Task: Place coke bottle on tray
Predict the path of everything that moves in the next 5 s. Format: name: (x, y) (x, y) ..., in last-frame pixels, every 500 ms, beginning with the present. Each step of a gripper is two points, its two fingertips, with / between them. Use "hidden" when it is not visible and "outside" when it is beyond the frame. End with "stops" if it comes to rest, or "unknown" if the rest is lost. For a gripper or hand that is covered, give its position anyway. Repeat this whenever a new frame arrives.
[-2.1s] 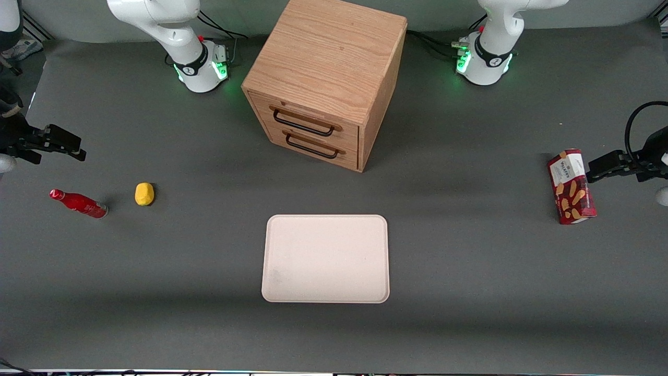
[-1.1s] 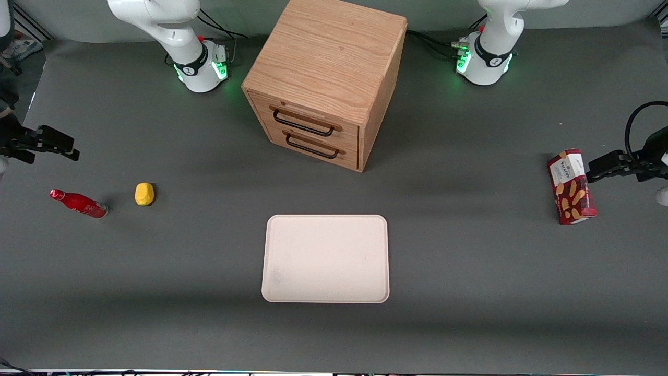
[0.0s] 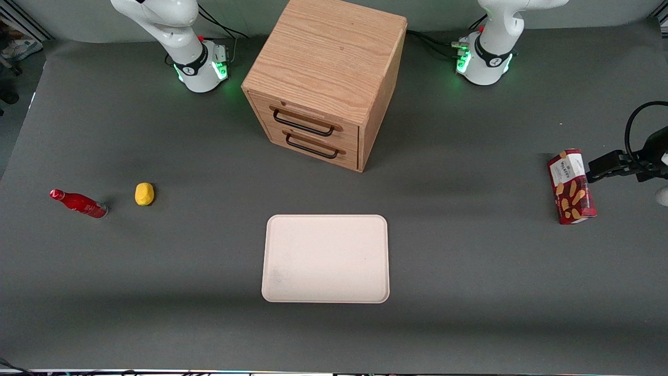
red coke bottle: (80, 204) (80, 204) (80, 204) (80, 204) (80, 204) (80, 204) (76, 202) (64, 198) (52, 193) (30, 183) (12, 167)
gripper: outside outside outside/(32, 187) (27, 196)/(58, 191) (44, 199)/(73, 193) (48, 199)/(76, 193) (54, 200)/(75, 195) (61, 200)/(71, 198) (45, 198)/(55, 195) outside/(11, 179) outside

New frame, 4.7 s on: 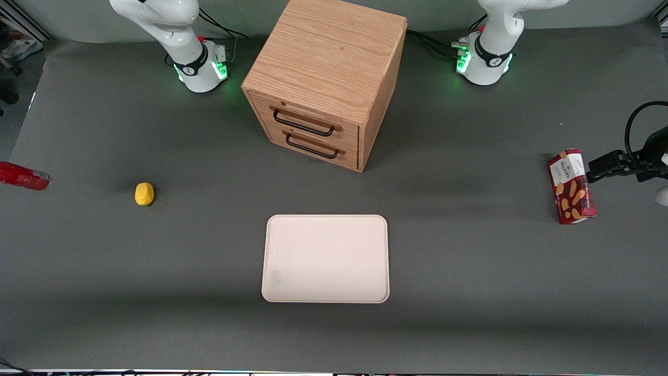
red coke bottle: (16, 174) (16, 165) (80, 175) (153, 183) (225, 185) (262, 199) (266, 233) (271, 254) (274, 259) stops
gripper: outside outside (34, 173)/(49, 171) (127, 176)/(141, 176) (223, 174)/(237, 176) (240, 184)/(254, 186) (248, 233)/(260, 235) (257, 250)/(268, 252) (261, 257)/(272, 259) (263, 257)/(274, 259) (260, 257)/(278, 260)

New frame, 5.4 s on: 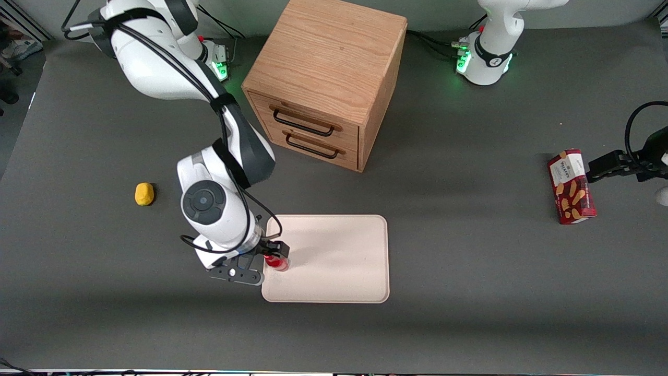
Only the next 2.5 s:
gripper: (248, 251)/(280, 256) (215, 209)/(252, 215) (162, 172)/(203, 178) (72, 161)/(114, 160) (58, 158)/(97, 157) (54, 158)/(94, 157)

